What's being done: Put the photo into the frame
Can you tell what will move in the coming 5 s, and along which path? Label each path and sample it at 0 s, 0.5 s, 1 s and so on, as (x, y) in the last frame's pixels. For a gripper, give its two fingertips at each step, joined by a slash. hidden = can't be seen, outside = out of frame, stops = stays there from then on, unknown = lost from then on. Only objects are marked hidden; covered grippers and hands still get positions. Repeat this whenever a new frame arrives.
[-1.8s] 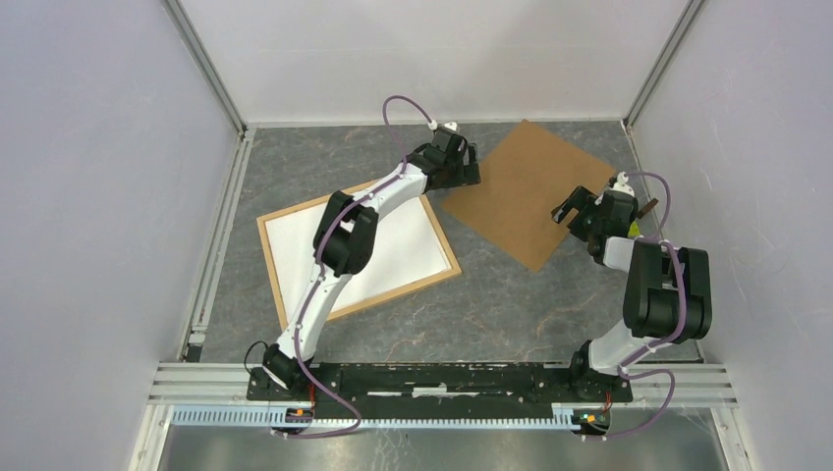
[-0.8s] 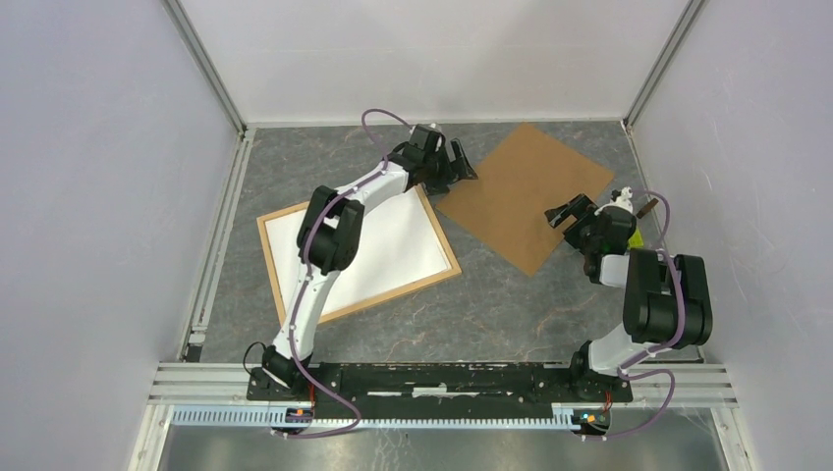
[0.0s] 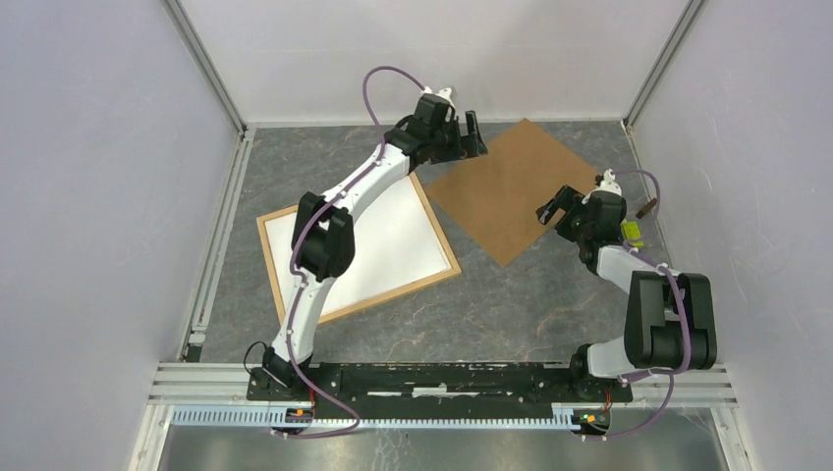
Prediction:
brown backing board: (515, 190) (515, 190) (515, 190) (521, 193) (529, 199) (534, 206) stops
robot's left gripper: (457, 157)/(486, 152) (432, 176)/(462, 174) (428, 180)/(458, 176) (434, 185)/(462, 179) (451, 211)/(479, 203) (452, 222)/(481, 215) (458, 229)/(485, 219) (481, 220)/(510, 211) (441, 206)/(473, 208) (441, 217)/(472, 220) (450, 225)/(479, 222)
robot's right gripper: (540, 211)/(566, 225) (532, 215)/(561, 227) (527, 218)/(555, 231) (529, 220)/(556, 237) (540, 230)/(568, 247) (543, 236)/(573, 250) (547, 242)/(577, 257) (538, 248)/(567, 263) (543, 251)/(573, 269) (537, 255)/(566, 273) (533, 247)/(560, 267)

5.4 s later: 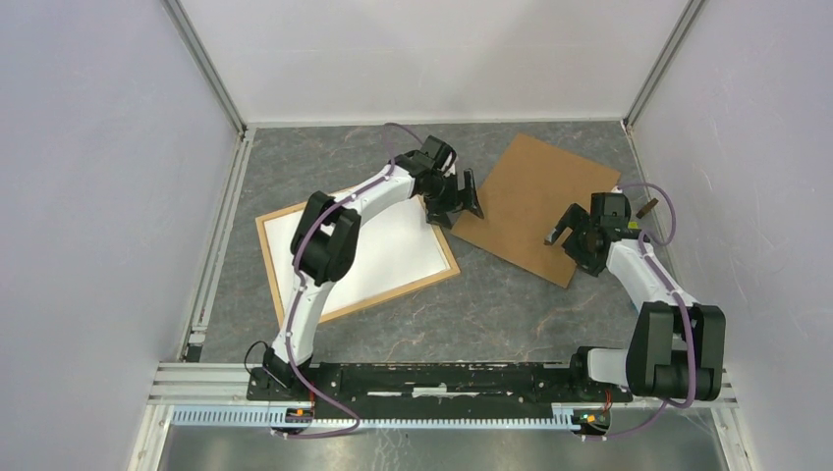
brown backing board: (538, 208) (538, 219) (539, 225) (539, 225) (539, 225) (539, 225) (539, 222) (529, 220) (498, 221) (467, 215) (451, 214)
robot's left gripper: (457, 227)/(485, 218) (459, 219)/(485, 206) (431, 243)/(459, 232) (457, 218)/(486, 216) (455, 228)/(485, 226) (464, 238)/(478, 234) (481, 228)/(484, 224) (481, 236)/(481, 236) (432, 241)/(432, 241) (387, 260)/(387, 260) (371, 267)/(371, 267)
robot's right gripper: (545, 242)/(572, 263) (531, 258)/(558, 279) (513, 251)/(542, 267) (547, 253)/(579, 266) (547, 264)/(578, 279) (547, 262)/(578, 275) (549, 261)/(580, 274) (540, 262)/(571, 271) (527, 205)/(558, 199) (516, 177)/(539, 151) (518, 178)/(538, 145)

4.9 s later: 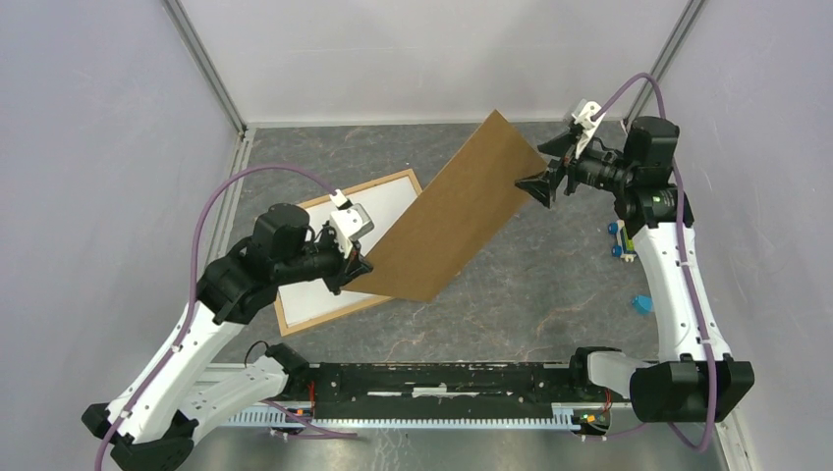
brown backing board: (452, 213) (446, 217) (442, 235) (421, 260) (420, 263) (420, 264) (421, 264) (424, 264) (425, 262) (424, 256) (420, 247)
robot's left gripper: (372, 266)/(372, 266) (368, 271)/(368, 271) (366, 271)/(366, 271) (363, 268)/(363, 268) (361, 271)/(361, 271) (361, 276)/(361, 276) (364, 274)/(364, 274) (363, 272)/(364, 274) (344, 241)/(368, 274) (304, 200)/(343, 228) (315, 195)/(353, 218)
robot's right gripper: (517, 180)/(537, 148) (518, 175)/(532, 141) (515, 179)/(522, 148) (503, 216)/(497, 191) (528, 167)/(544, 140) (513, 217)/(523, 183) (491, 240)/(493, 209) (489, 237)/(488, 223) (490, 239)/(490, 239) (493, 232)/(493, 232) (479, 188)/(479, 188)

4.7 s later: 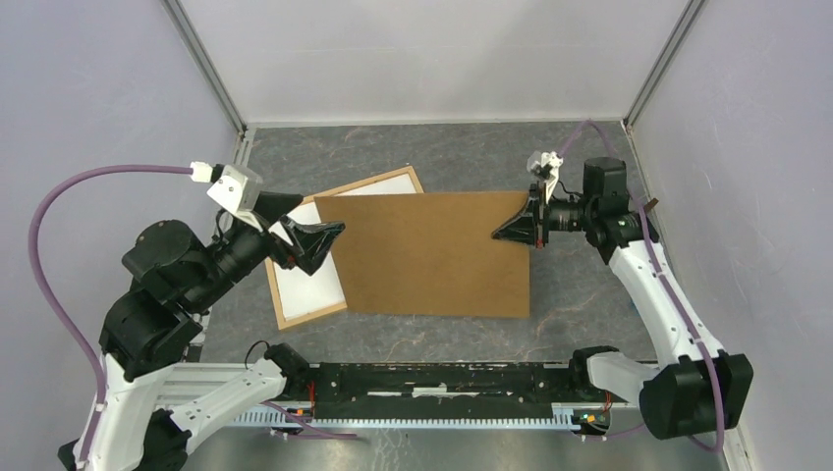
brown backing board: (427, 254) (413, 241) (400, 228) (392, 226) (389, 232) (386, 238) (391, 248) (398, 258) (400, 264) (385, 267) (382, 273)
wooden picture frame with white insert: (354, 246) (353, 244) (353, 243) (352, 243) (351, 246) (350, 248) (363, 259) (380, 272) stops
robot's left gripper: (306, 194)/(345, 219) (327, 199)/(363, 222) (358, 204)/(392, 224) (345, 198)/(383, 205) (247, 262)/(273, 234) (257, 265)/(273, 235) (287, 243)/(303, 217) (295, 259)/(309, 230) (291, 269)/(303, 238) stops
robot's right gripper: (492, 231)/(492, 231) (465, 173)/(465, 173) (439, 170)/(439, 170) (424, 188)/(425, 189) (425, 201)/(431, 205) (426, 194)/(433, 197) (433, 202)/(441, 205) (449, 224)/(453, 227) (456, 229)/(463, 234) (447, 236)/(450, 238) (442, 239)/(455, 249)

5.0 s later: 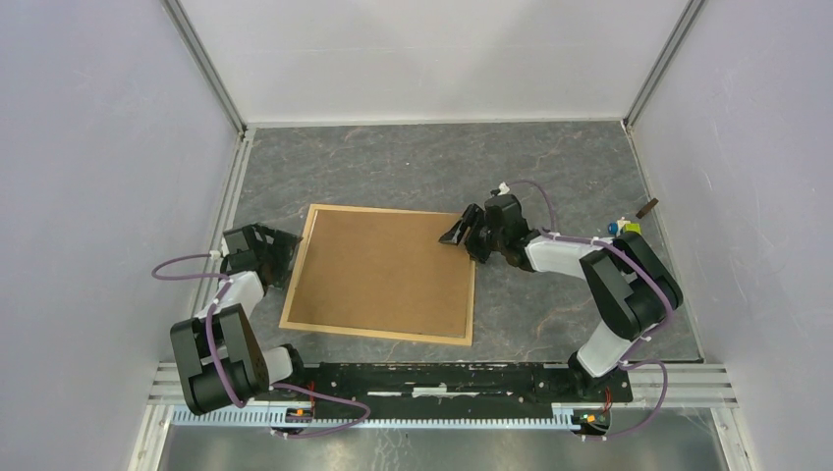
robot's left gripper: (291, 271)/(301, 239) (291, 272)/(300, 240) (290, 274)/(300, 242) (290, 275)/(299, 243) (290, 275)/(299, 244) (289, 276)/(298, 244) (285, 277)/(295, 245) (286, 284)/(296, 252) (274, 265)/(287, 234) (287, 256)/(300, 226) (288, 256)/(300, 226)
robot's right gripper: (442, 239)/(457, 250) (441, 239)/(468, 244) (438, 241)/(466, 240) (451, 271)/(475, 271) (452, 274)/(472, 275) (448, 281)/(462, 285) (445, 282)/(459, 288) (444, 276)/(469, 277) (445, 240)/(466, 242) (440, 236)/(459, 239) (453, 230)/(474, 233)

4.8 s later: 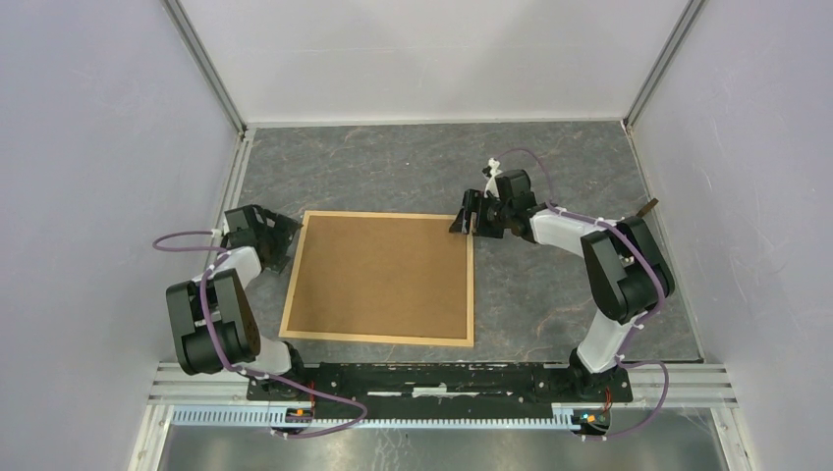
brown backing board: (380, 278) (380, 278) (380, 278) (379, 275) (392, 271) (406, 267) (413, 262) (419, 255) (419, 252) stops
wooden picture frame with white insert: (380, 278) (380, 278) (380, 278) (379, 275) (392, 271) (406, 267) (413, 262) (419, 255) (419, 252) stops
robot's left gripper: (288, 256)/(300, 226) (289, 255)/(301, 225) (291, 255)/(302, 224) (299, 239)/(310, 210) (342, 190)/(365, 168) (323, 301)/(346, 275) (338, 301)/(361, 274) (341, 245)/(365, 223) (342, 261)/(366, 243) (347, 268)/(359, 260) (352, 264)/(353, 264)
robot's right gripper: (451, 230)/(472, 232) (453, 229)/(473, 231) (451, 227)/(468, 229) (448, 226)/(466, 230) (473, 208)/(498, 211) (464, 207)/(486, 208) (464, 222)/(483, 224) (475, 256)/(498, 257) (476, 244)/(497, 240) (489, 245)/(509, 242) (496, 251)/(507, 249)

